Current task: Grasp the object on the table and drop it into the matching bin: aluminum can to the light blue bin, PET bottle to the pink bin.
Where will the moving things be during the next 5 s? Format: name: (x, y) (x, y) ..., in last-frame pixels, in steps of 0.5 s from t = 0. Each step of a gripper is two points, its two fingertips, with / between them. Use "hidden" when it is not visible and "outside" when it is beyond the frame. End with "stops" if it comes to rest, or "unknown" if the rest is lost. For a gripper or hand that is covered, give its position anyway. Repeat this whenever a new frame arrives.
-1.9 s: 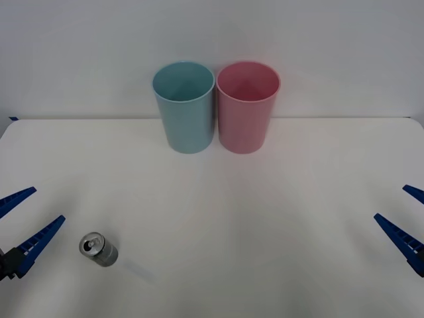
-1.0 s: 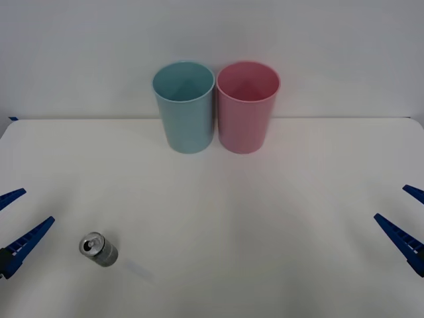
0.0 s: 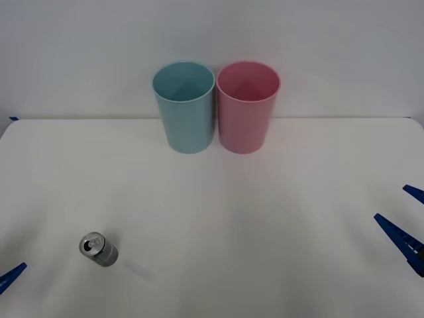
aluminum can: (99, 249) (99, 249) (99, 249) (99, 249) (99, 249) (99, 249) (99, 249) (99, 249) (98, 249) (94, 245) (83, 228)
robot's left gripper: (22, 265)/outside (33, 291)/(9, 253) (49, 293)/(25, 258) (69, 286)/(41, 256) (85, 278)/(57, 251) (104, 270)/(77, 243) (118, 259)/(91, 234) (123, 255)/(96, 231) (113, 244)/(107, 239) (107, 240)/(105, 238) (97, 219)/(95, 217)

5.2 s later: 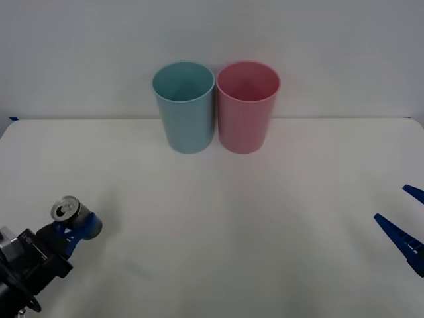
aluminum can: (77, 218) (66, 180) (78, 136) (91, 91) (117, 62) (142, 45) (163, 35) (174, 50) (180, 89) hidden hidden
robot's left gripper: (90, 208)/(88, 207) (79, 171)/(76, 169) (87, 124)/(85, 123) (104, 83)/(101, 82) (130, 54)/(128, 54) (153, 37)/(151, 37) (177, 27)/(174, 26) (183, 28)/(177, 26) (195, 30)/(163, 24) (176, 44)/(143, 36) (133, 79)/(99, 66)

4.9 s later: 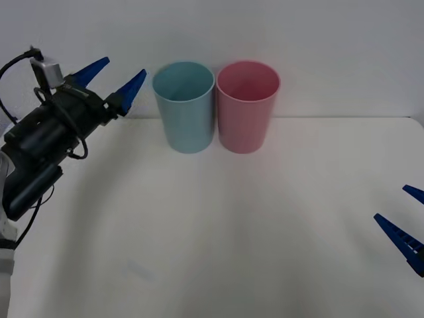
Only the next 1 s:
robot's left gripper: (140, 73)/(106, 61) (79, 125)/(41, 107) (21, 184)/outside

